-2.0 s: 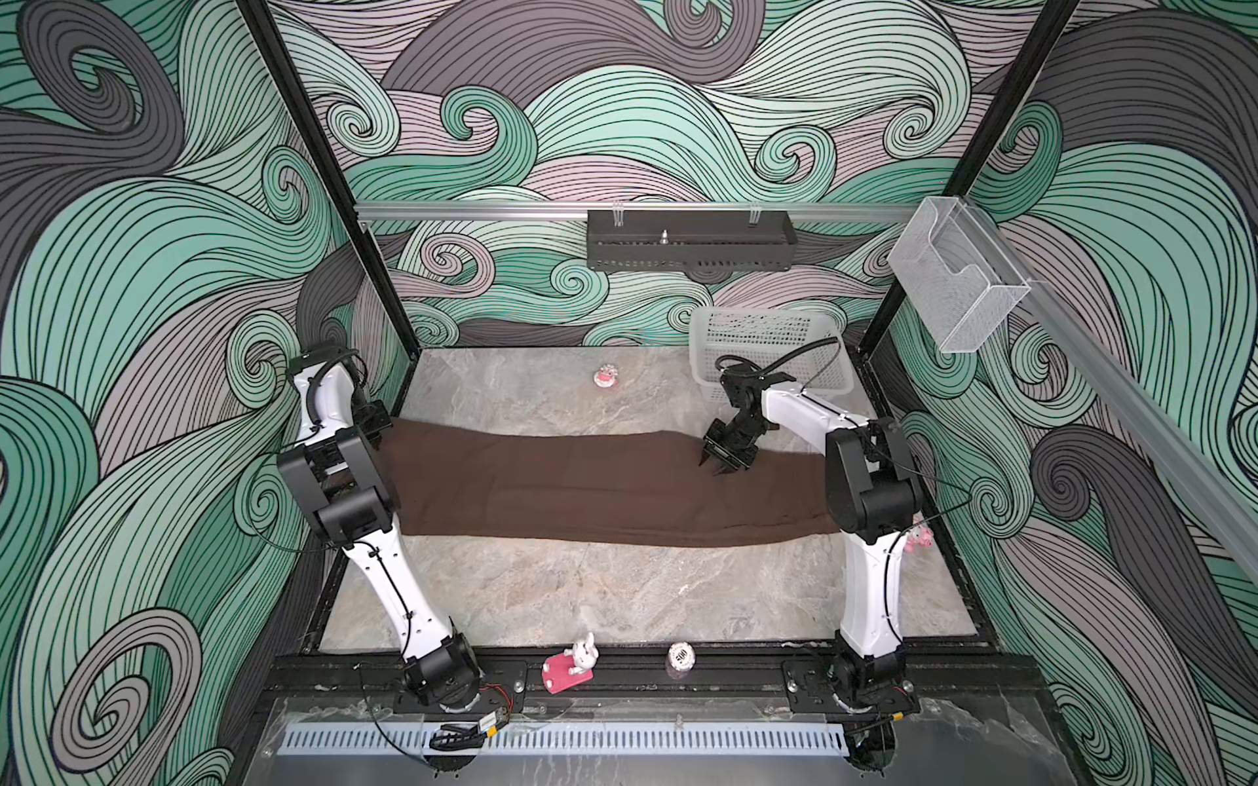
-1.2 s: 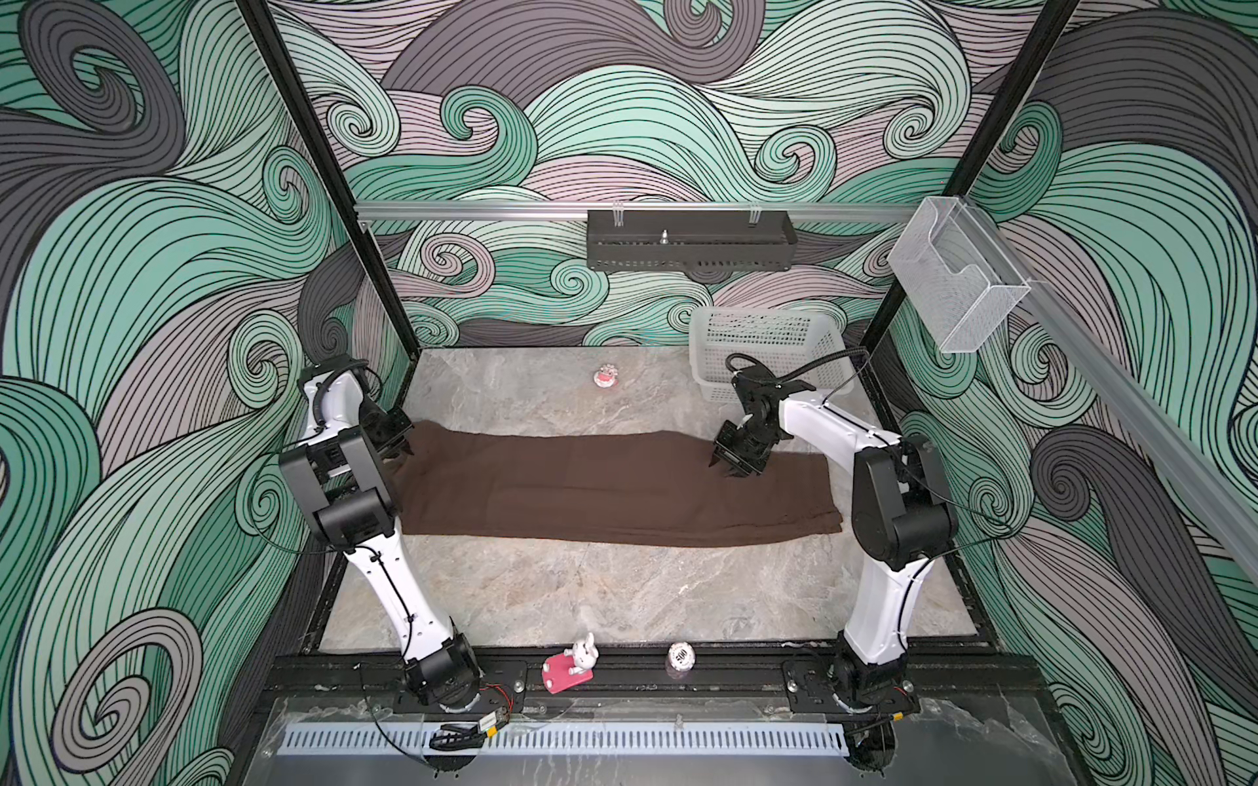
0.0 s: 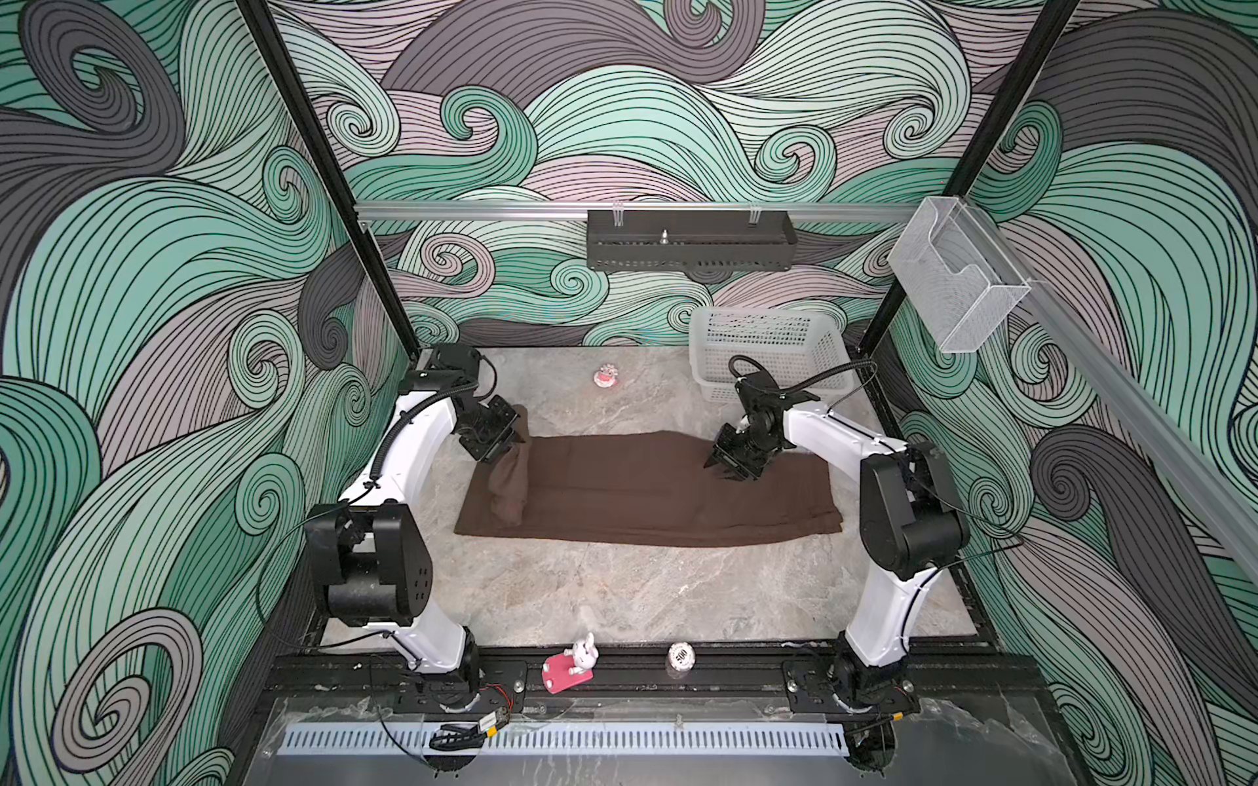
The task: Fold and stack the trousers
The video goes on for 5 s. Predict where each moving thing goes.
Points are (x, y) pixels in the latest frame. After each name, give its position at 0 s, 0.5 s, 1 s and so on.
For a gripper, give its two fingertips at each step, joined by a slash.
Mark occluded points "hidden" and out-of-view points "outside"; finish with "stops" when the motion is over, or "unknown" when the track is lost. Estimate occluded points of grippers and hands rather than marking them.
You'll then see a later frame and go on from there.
robot's left gripper: (521, 443)/(522, 443) (585, 439)/(586, 438) (613, 448)/(614, 447) (624, 453)/(625, 451) (628, 439)/(647, 420) (532, 427)/(552, 408) (490, 460)/(512, 441) (476, 468)/(500, 448) (487, 485)/(514, 467) (495, 493)/(519, 476) (502, 492)/(523, 476)
robot's right gripper: (705, 465)/(716, 475) (721, 469)/(733, 479) (725, 471)/(736, 480) (729, 476)/(740, 485) (729, 466)/(743, 478) (667, 440)/(684, 446) (652, 480)/(666, 483) (663, 484)/(663, 484) (666, 486)/(685, 488) (674, 488)/(689, 491) (673, 495)/(681, 497)

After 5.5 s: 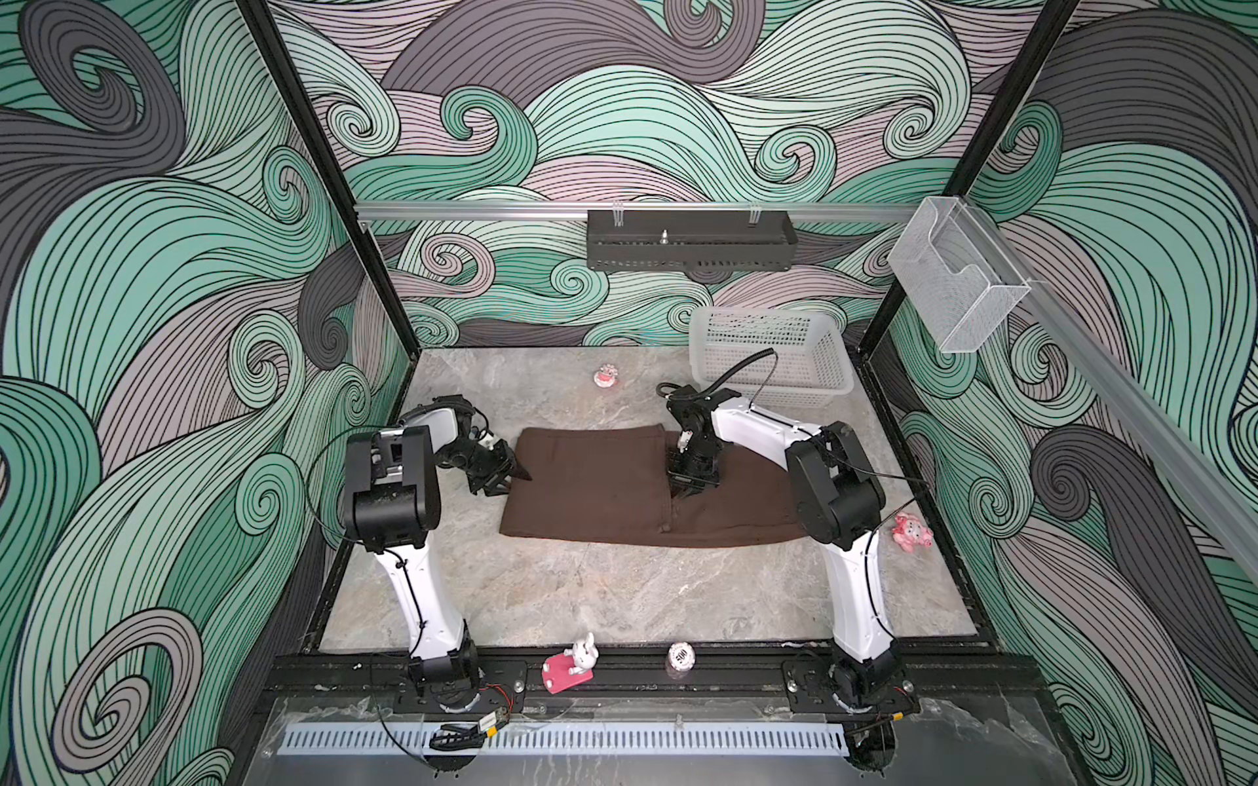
brown trousers: (662, 487) (646, 489) (588, 488) (581, 489) (603, 489) (625, 489) (645, 497) (653, 497) stops
robot's left gripper: (517, 489)/(529, 479) (513, 489)/(514, 488) (435, 465)/(436, 465) (451, 455)/(451, 455) (521, 450)/(521, 450) (605, 455)/(606, 455) (669, 468)/(669, 468) (698, 464)/(699, 463) (712, 467)/(713, 467) (718, 468)/(719, 467) (717, 468)/(729, 462)
robot's right gripper: (673, 496)/(678, 497) (657, 486)/(675, 492) (690, 442)/(710, 452) (713, 476)/(733, 486) (721, 486)/(727, 490) stops

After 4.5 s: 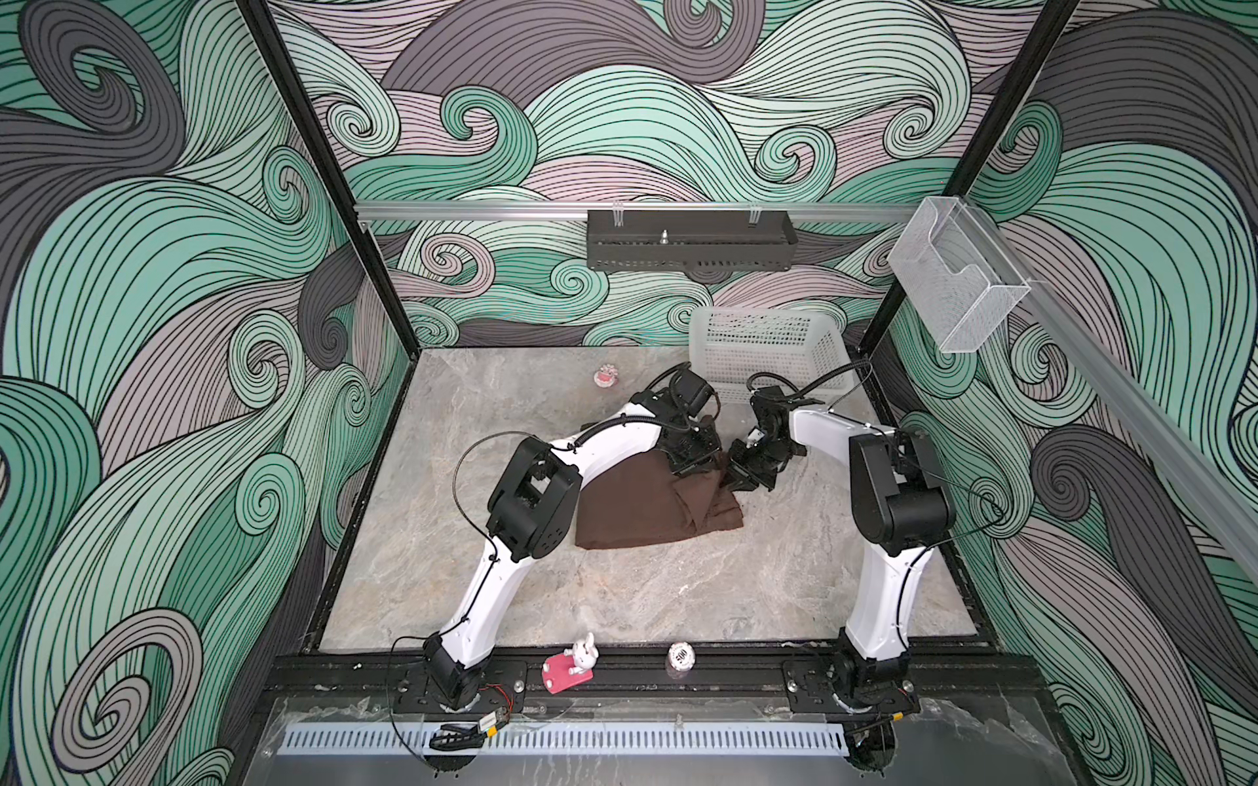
brown trousers: (658, 497) (658, 497) (666, 485) (669, 487) (674, 489) (674, 489) (670, 495) (646, 497) (594, 492) (571, 493) (570, 493)
robot's left gripper: (718, 468)/(719, 467) (717, 468)/(729, 462) (671, 435)/(692, 423) (633, 470)/(654, 457) (615, 495)/(639, 482) (613, 500)/(638, 489) (606, 503)/(631, 492) (597, 506)/(624, 494) (539, 505)/(566, 491) (504, 465)/(549, 449) (521, 512)/(568, 502)
robot's right gripper: (721, 486)/(726, 489) (722, 484)/(730, 490) (752, 455)/(770, 467) (713, 476)/(715, 478) (729, 504)/(739, 511) (728, 451)/(731, 453) (729, 458)/(744, 468) (735, 516)/(752, 526) (672, 497)/(680, 500) (678, 456)/(703, 461) (685, 497)/(709, 485)

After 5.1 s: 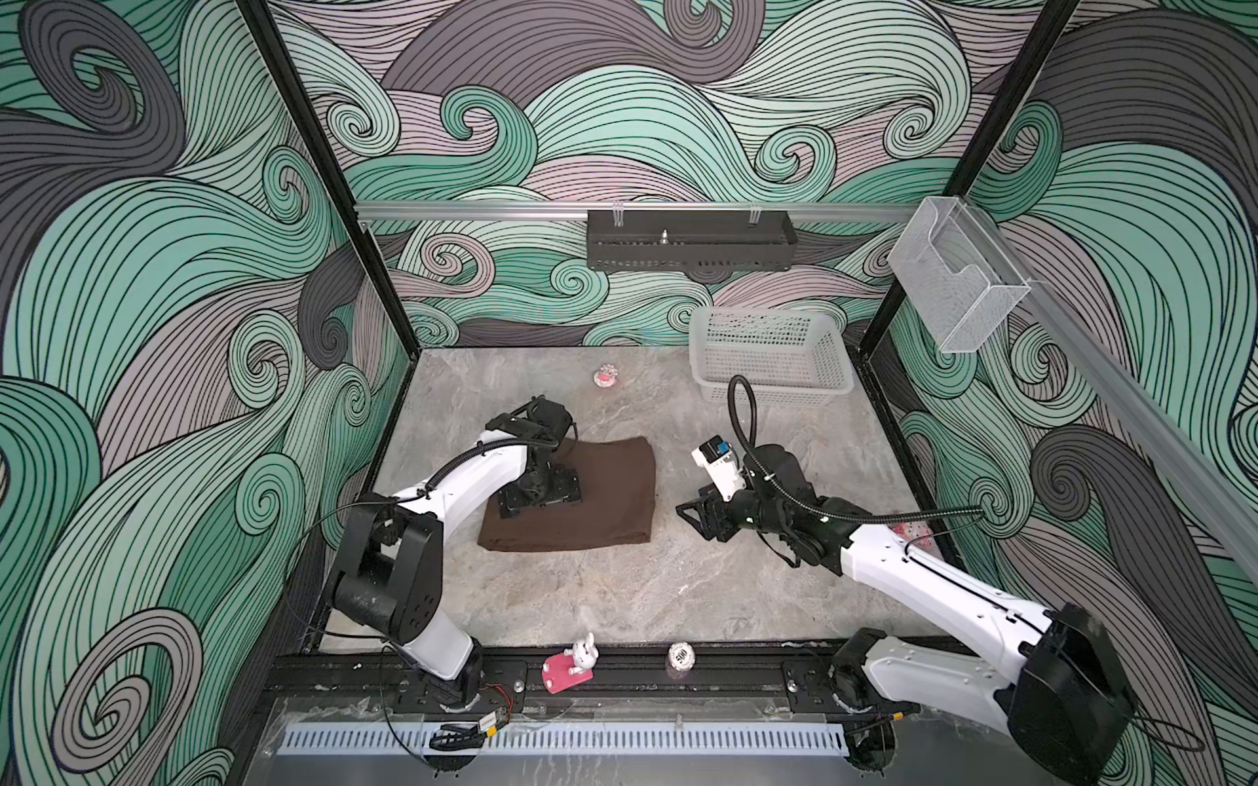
brown trousers: (570, 493) (548, 469) (525, 444) (505, 419) (493, 394) (484, 379) stops
robot's left gripper: (522, 511)/(569, 501) (539, 524)/(584, 517) (502, 485)/(545, 477) (460, 435)/(500, 433) (453, 413)/(492, 408) (452, 401)/(489, 391) (434, 374)/(477, 363) (398, 423)/(446, 398) (399, 476)/(443, 445) (400, 485)/(444, 458) (419, 471)/(461, 449)
robot's right gripper: (677, 509)/(698, 493) (664, 528)/(682, 509) (656, 513)/(674, 494) (657, 503)/(675, 484) (652, 494)/(671, 478) (648, 477)/(667, 463) (654, 472)/(676, 455) (702, 451)/(731, 436) (786, 448)/(835, 451) stops

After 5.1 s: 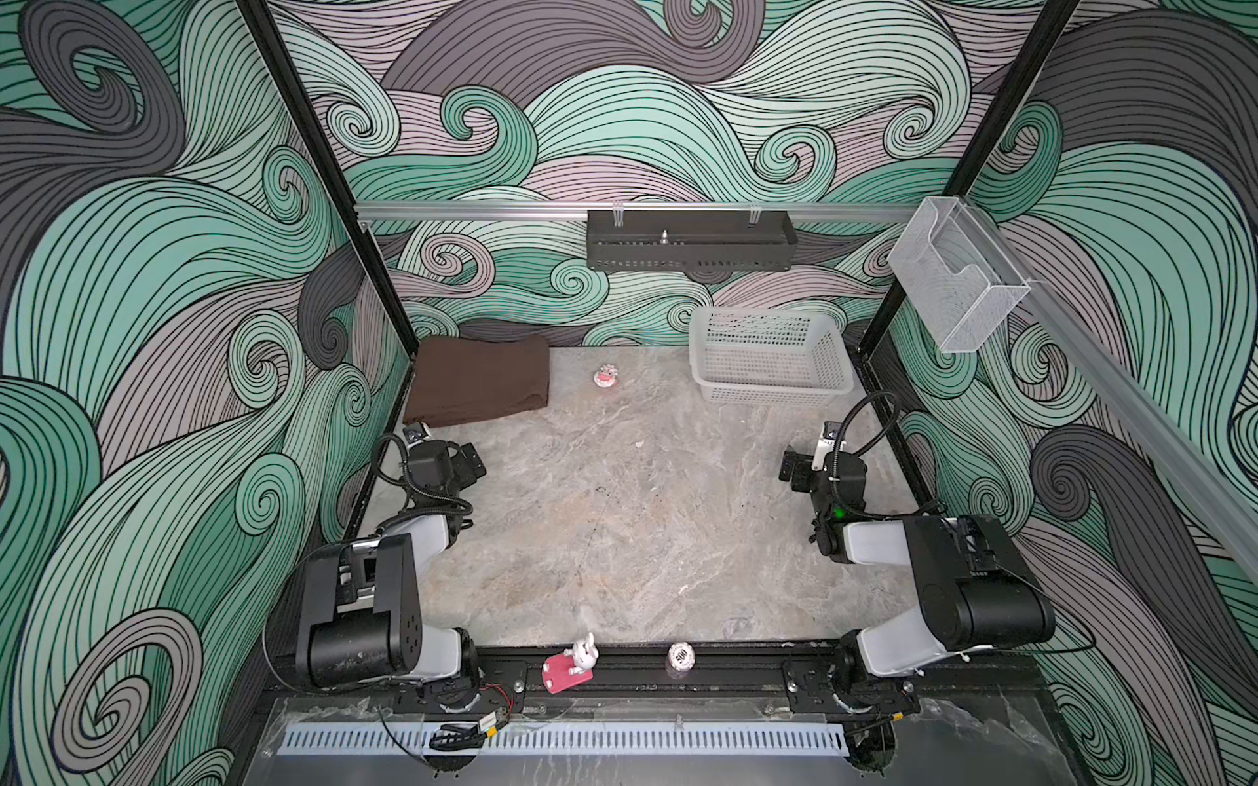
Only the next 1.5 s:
robot's left gripper: (421, 468)/(463, 448) (459, 459)/(504, 453) stops

